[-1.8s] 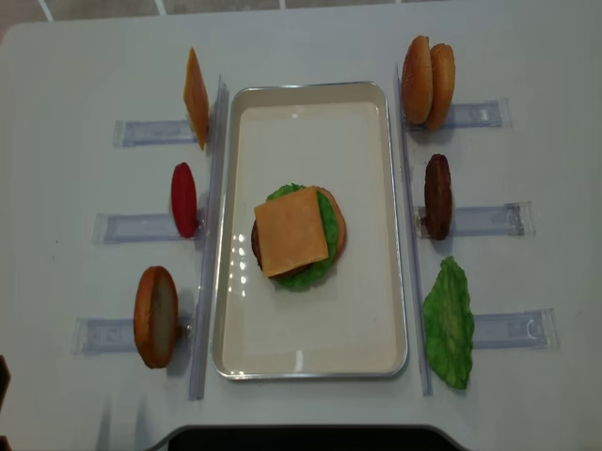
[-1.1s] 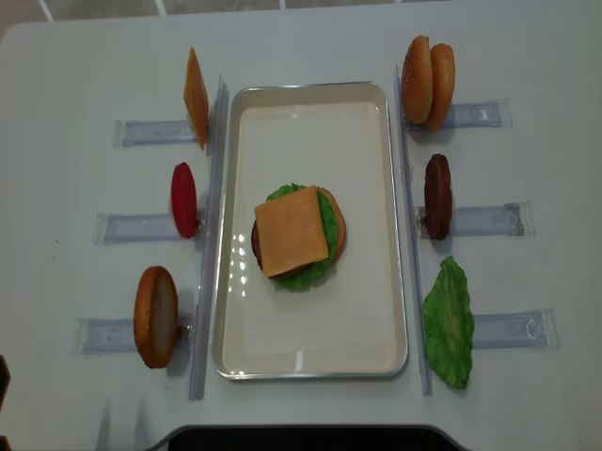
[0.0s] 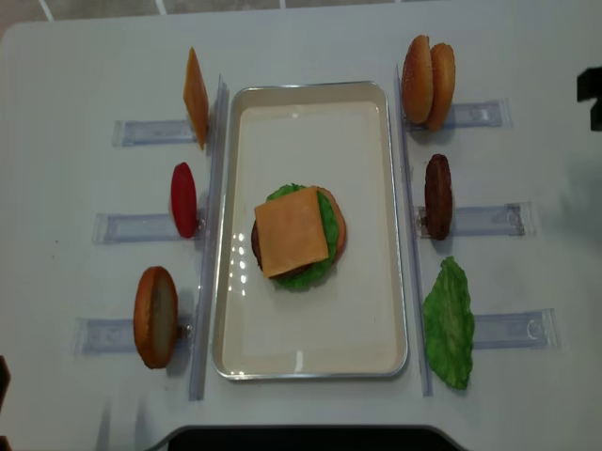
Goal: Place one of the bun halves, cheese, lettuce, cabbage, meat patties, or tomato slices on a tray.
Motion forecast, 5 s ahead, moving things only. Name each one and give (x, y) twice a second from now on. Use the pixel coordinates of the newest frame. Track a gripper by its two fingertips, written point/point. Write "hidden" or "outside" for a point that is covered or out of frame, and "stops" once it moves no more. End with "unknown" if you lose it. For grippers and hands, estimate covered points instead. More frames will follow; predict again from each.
sesame top bun: (417, 80) (417, 80) (417, 80) (417, 78) (418, 69) (422, 50) (407, 89) (358, 198) (298, 187) (286, 201) (285, 218)
black robot gripper: outside outside outside (404, 57)/(438, 55) (406, 59)/(435, 55) (410, 46)/(436, 41) (393, 83)/(421, 78) (347, 195)/(371, 195) (294, 180)/(309, 191) (282, 192)/(295, 205) (281, 208)/(295, 220)

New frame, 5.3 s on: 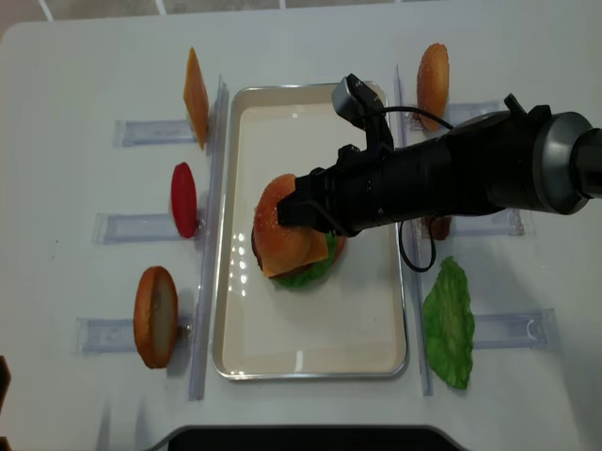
sesame top bun: (282, 223) (285, 222) (291, 226) (293, 228) stops
black robot gripper: (277, 213)/(292, 225) (280, 212)/(294, 225) (288, 218)/(309, 228) (287, 210)/(312, 218) (284, 200)/(312, 205) (308, 173)/(342, 172) (400, 102)/(451, 89) outside outside outside outside

